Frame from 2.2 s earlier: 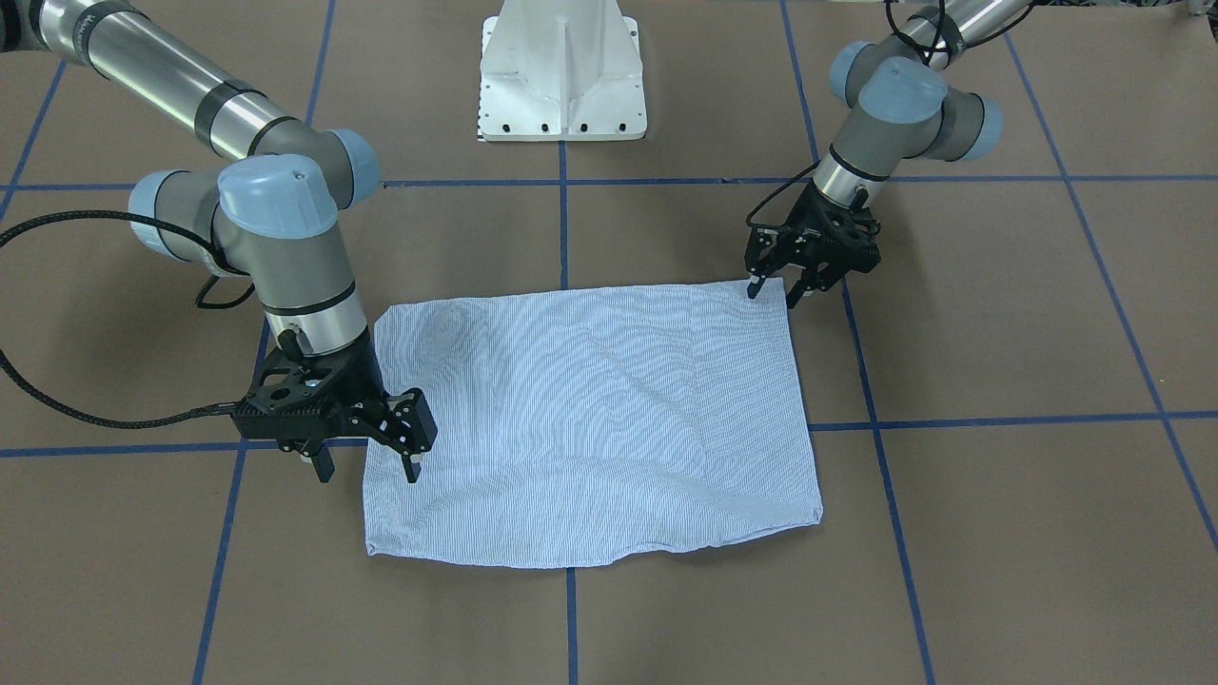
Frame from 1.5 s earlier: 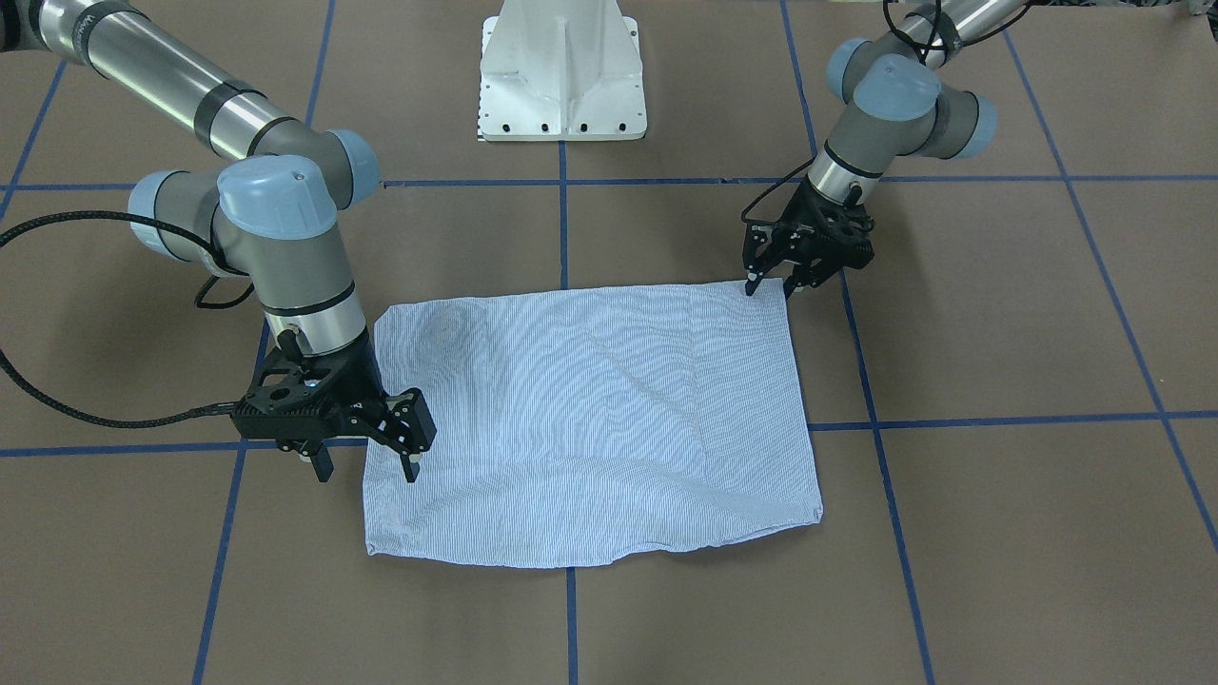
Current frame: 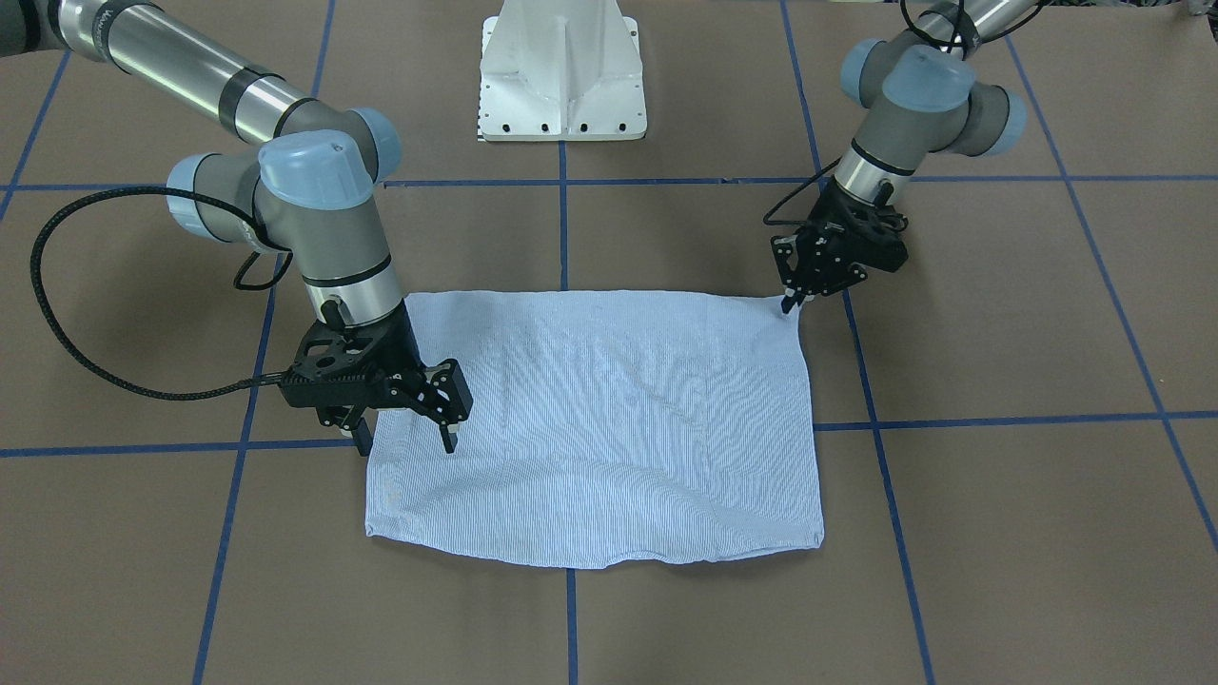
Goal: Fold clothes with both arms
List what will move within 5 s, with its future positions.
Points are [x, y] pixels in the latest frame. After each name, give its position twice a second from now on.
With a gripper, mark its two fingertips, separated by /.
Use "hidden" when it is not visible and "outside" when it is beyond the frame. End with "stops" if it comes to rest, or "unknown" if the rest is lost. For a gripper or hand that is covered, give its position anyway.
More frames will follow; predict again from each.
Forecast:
light blue striped cloth: [598, 426] [617, 446] [637, 466] [656, 487] stops
robot's left gripper: [786, 312]/[786, 312] [876, 428]/[876, 428] [866, 604]/[865, 604] [891, 591]/[842, 582] [919, 550]/[839, 533] [922, 542]/[842, 526] [919, 540]/[840, 524] [916, 539]/[837, 522] [913, 538]/[835, 521] [908, 536]/[830, 519] [902, 514]/[825, 496]
robot's right gripper: [450, 450]/[372, 453] [467, 432]/[390, 436] [482, 422]/[406, 427] [491, 416]/[418, 416] [503, 374]/[438, 359] [531, 341]/[470, 325] [538, 349]/[481, 335] [528, 367]/[472, 351] [530, 378]/[480, 363] [523, 380]/[507, 375] [522, 371]/[520, 370]

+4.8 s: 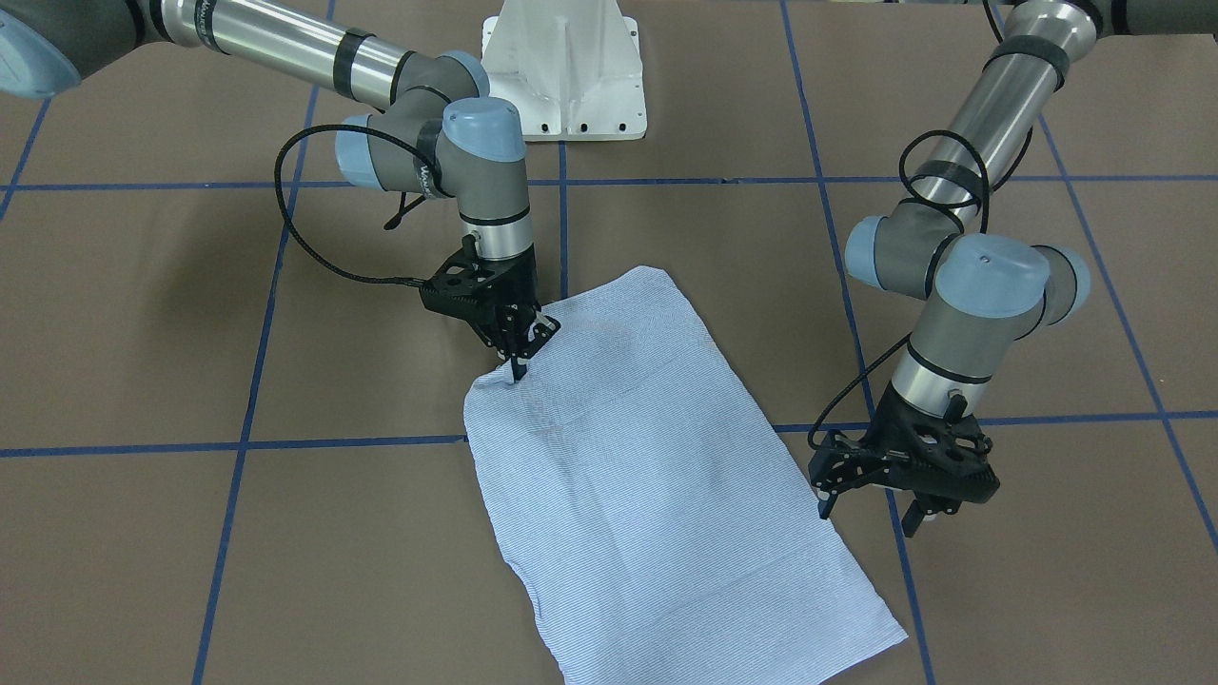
light blue striped cloth: [658, 489] [656, 487] [654, 484] [651, 481] [651, 481] [651, 481] [651, 481] [633, 467] [614, 451] [590, 365] [565, 279]
robot's left gripper: [904, 532]/[826, 515] [875, 423]/[807, 404] [760, 304]/[707, 294] [705, 282]/[674, 284] [668, 266]/[643, 268] [663, 266]/[637, 267] [651, 274]/[625, 276] [639, 280]/[633, 280] [627, 242]/[626, 242] [605, 120]/[604, 120] [621, 81]/[620, 81]
robot's right gripper: [520, 377]/[517, 376] [519, 359]/[516, 358] [514, 358]/[512, 357] [513, 359]/[511, 358] [513, 359]/[511, 358] [513, 359]/[511, 358] [513, 359]/[511, 358] [512, 358]/[510, 358] [489, 306]/[487, 305] [474, 162]/[472, 162] [460, 108]/[458, 108]

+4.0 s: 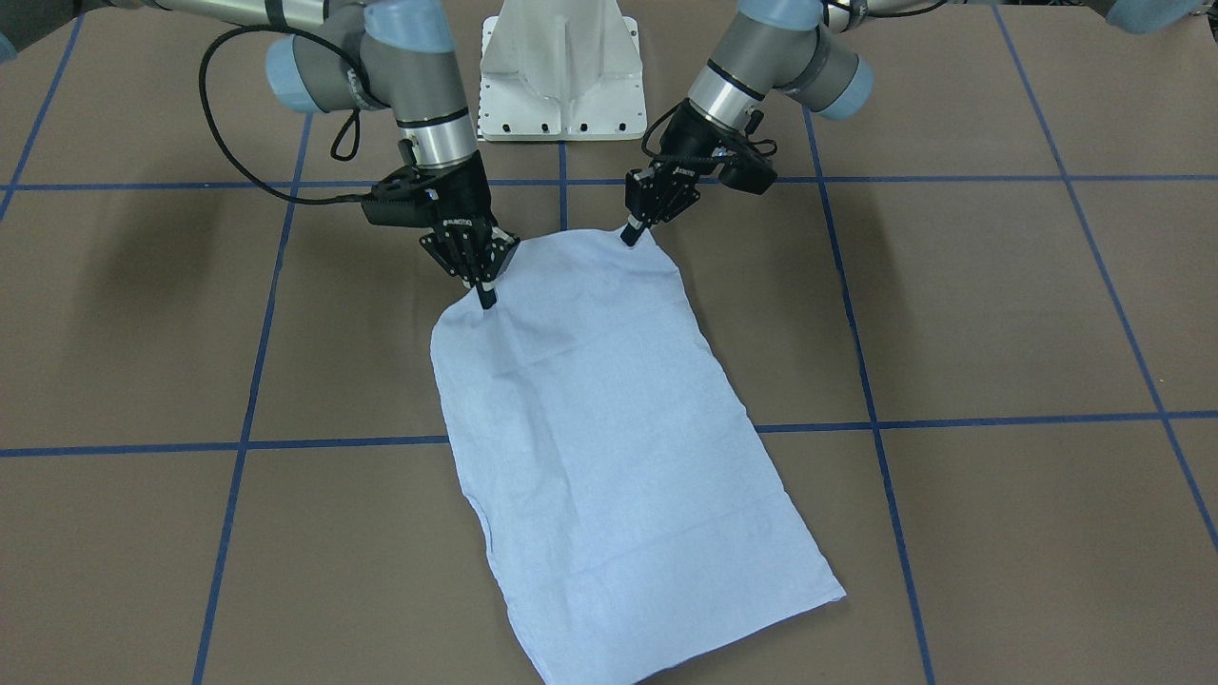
light blue striped cloth: [615, 453] [590, 367] [566, 281] [557, 261] [560, 290] [562, 306] [564, 322] [566, 335] stops
robot's left gripper: [628, 244]/[627, 244] [605, 123]/[604, 123] [621, 80]/[619, 79] [638, 147]/[637, 147] [645, 223]/[644, 223] [659, 312]/[657, 312] [671, 367]/[670, 367] [696, 384]/[681, 384] [788, 377]/[721, 363] [808, 372]/[736, 355] [809, 371]/[737, 354]
robot's right gripper: [490, 308]/[488, 308] [474, 165]/[472, 165] [460, 107]/[458, 107] [496, 188]/[493, 187] [504, 266]/[502, 266] [517, 330]/[515, 330] [523, 378]/[519, 377] [534, 391]/[489, 382] [571, 350]/[499, 344] [586, 333]/[520, 333] [557, 423]/[487, 416]

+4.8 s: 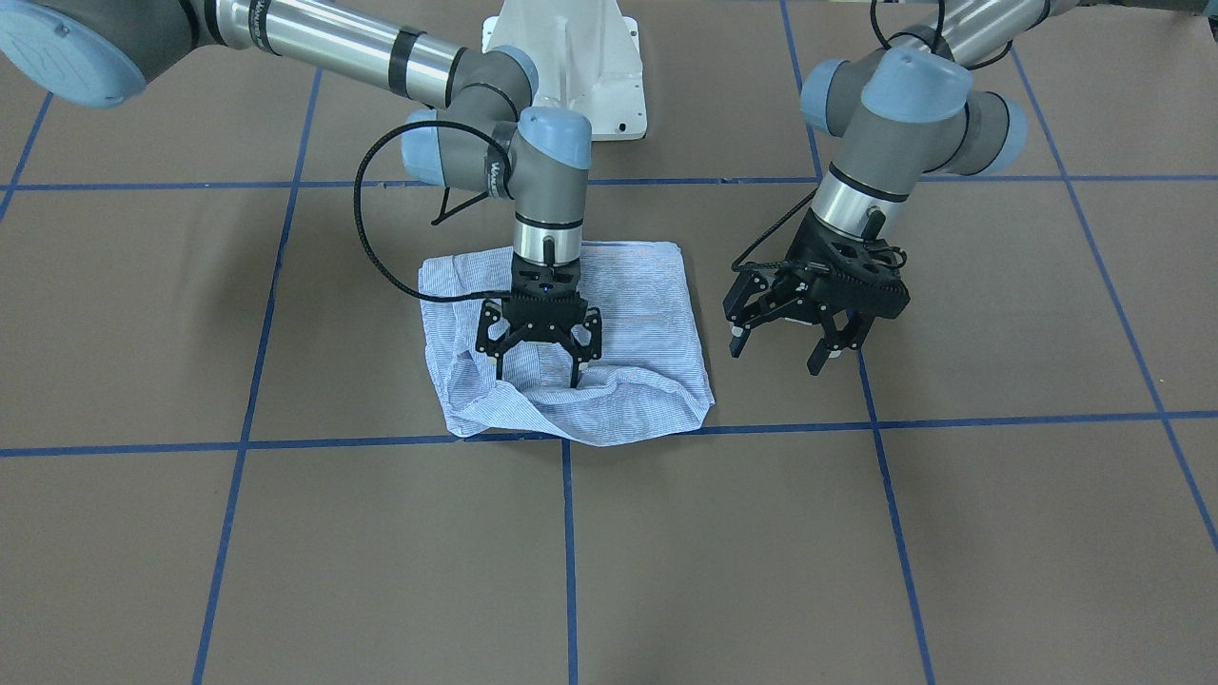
robot's left gripper: [808, 371]/[737, 354] [808, 371]/[736, 354] [815, 345]/[744, 325] [933, 260]/[854, 239] [1195, 255]/[1091, 229] outside/[1201, 222] outside outside outside/[1215, 179] stops
robot's right gripper: [571, 382]/[504, 379] [521, 476]/[446, 466] [497, 465]/[415, 462] [296, 359]/[198, 371] outside outside outside outside outside stops

